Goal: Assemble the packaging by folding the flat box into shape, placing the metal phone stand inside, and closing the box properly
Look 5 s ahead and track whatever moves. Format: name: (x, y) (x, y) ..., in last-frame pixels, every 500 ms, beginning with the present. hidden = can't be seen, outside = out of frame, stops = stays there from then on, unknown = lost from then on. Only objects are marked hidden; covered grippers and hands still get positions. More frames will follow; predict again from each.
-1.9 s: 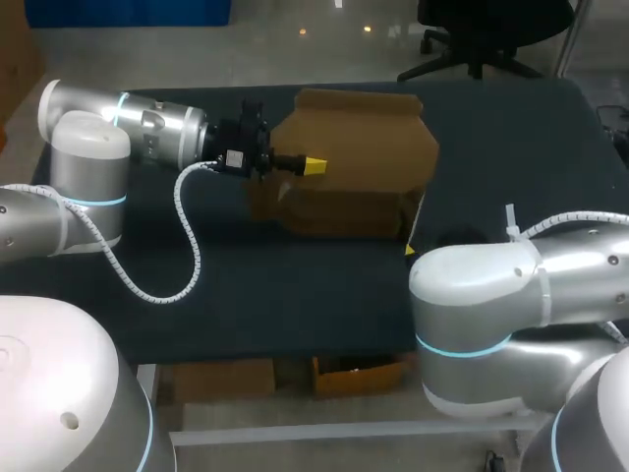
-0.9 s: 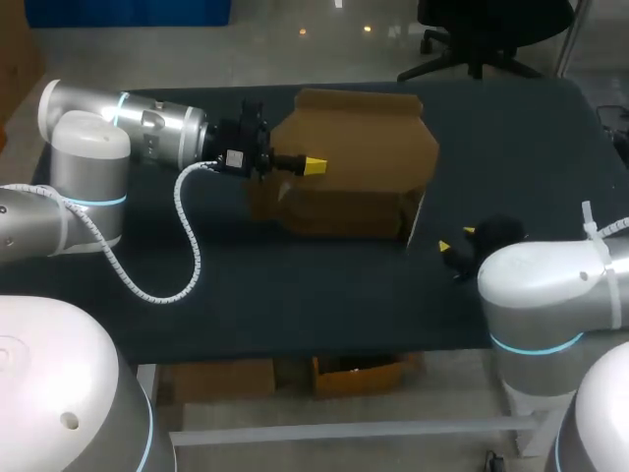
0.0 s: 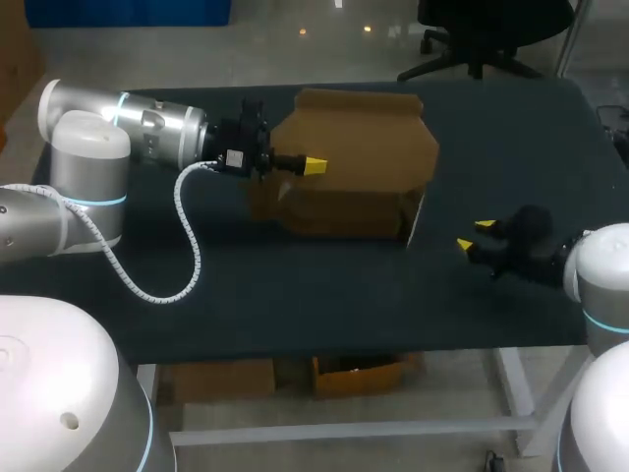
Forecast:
robot's right gripper: (476, 235) (476, 230) (477, 228) (469, 222) (450, 210) (438, 210) (428, 208) (418, 206) (414, 210) stops

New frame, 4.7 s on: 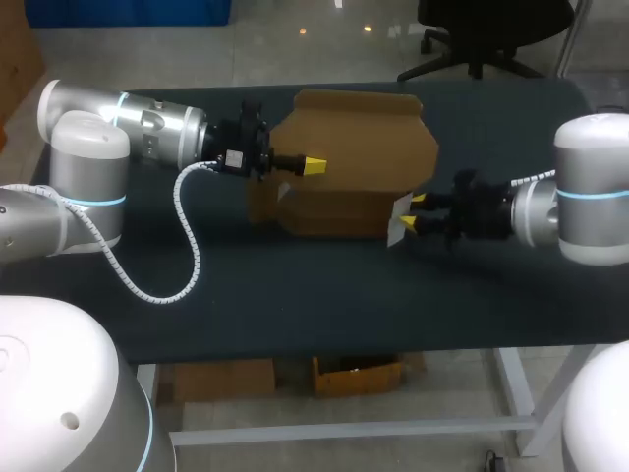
robot's right gripper: (412, 210) (411, 210) (407, 209) (406, 207) (409, 206) (404, 204) stops

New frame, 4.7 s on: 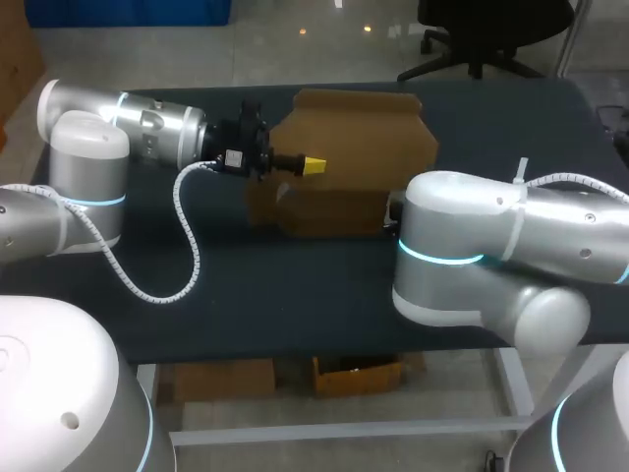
cardboard box: (344, 168) (343, 169) (344, 172) (352, 178) (360, 184) (374, 190) (383, 185) (391, 179) (402, 174) (406, 167) (402, 163)
robot's left gripper: (317, 163) (316, 162) (316, 161) (308, 158) (302, 157) (292, 160) (278, 158) (268, 155) (256, 147) stops
robot's right gripper: (402, 204) (401, 203) (402, 203) (401, 206) (417, 201) (427, 194) (433, 189) (436, 186) (442, 185) (447, 183) (464, 182)

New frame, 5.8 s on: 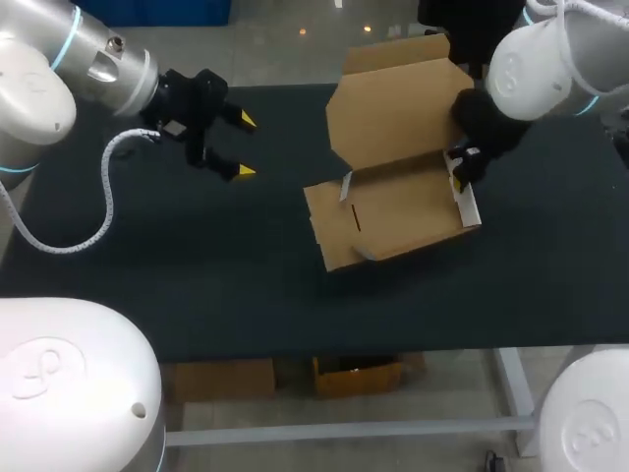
cardboard box: (395, 159) (391, 156) (381, 149) (379, 160) (370, 171) (361, 185) (359, 195) (357, 202) (355, 208) (352, 213) (351, 214)
robot's left gripper: (247, 147) (246, 149) (241, 151) (232, 161) (225, 170) stops
robot's right gripper: (465, 184) (462, 183) (458, 183) (456, 200) (444, 204) (436, 214) (434, 222) (430, 229) (427, 234) stops

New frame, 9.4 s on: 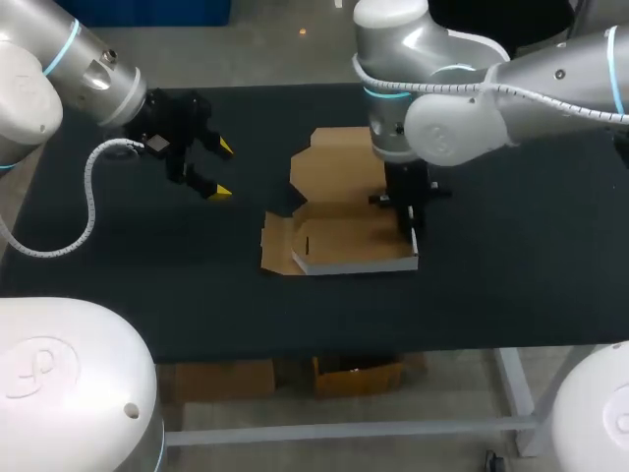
robot's left gripper: (224, 170) (224, 170) (224, 170) (224, 170) (224, 170) (225, 172) (229, 192) (229, 210) (230, 210) (240, 226) (249, 239)

